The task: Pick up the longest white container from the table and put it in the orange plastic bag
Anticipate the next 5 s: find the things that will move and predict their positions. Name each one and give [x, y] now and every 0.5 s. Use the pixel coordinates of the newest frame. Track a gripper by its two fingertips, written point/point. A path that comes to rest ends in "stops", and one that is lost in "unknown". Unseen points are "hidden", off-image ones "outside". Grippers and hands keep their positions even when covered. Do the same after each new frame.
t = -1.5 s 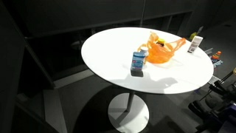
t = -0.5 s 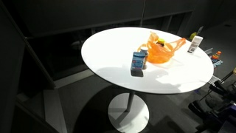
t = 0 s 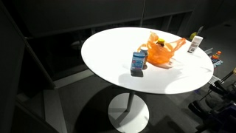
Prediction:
tall white bottle: [195, 45] [195, 45] [195, 45] [195, 45] [195, 45] [195, 45] [195, 45] [195, 45] [195, 45] [194, 43] [192, 33]
black robot gripper: outside outside outside [225, 9]/[235, 11] [216, 13]/[229, 15] [201, 23]/[216, 25] [196, 31]/[208, 31] [194, 37]/[203, 35] [193, 40]/[200, 36] [194, 38]/[197, 35] [192, 28]/[196, 26]

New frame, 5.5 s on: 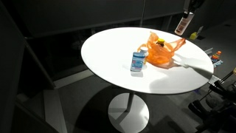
tall white bottle: [184, 24] [177, 23] [173, 24] [173, 25] [169, 28] [164, 32] [161, 36] [160, 39] [158, 42] [158, 43] [158, 44]
black robot gripper: [185, 18]/[189, 16] [177, 17]/[182, 14] [174, 19]/[179, 16] [174, 19]/[178, 17] [170, 23]/[174, 21] [165, 27]/[170, 25] [161, 30]/[166, 28] [159, 32]/[166, 30] [158, 34]/[165, 33] [156, 33]/[167, 31] [157, 27]/[170, 26]

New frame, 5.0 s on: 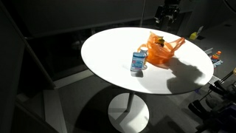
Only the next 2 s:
black robot gripper: [157, 27]/[170, 26] [167, 18]/[183, 16] [180, 4]/[197, 1] outside outside

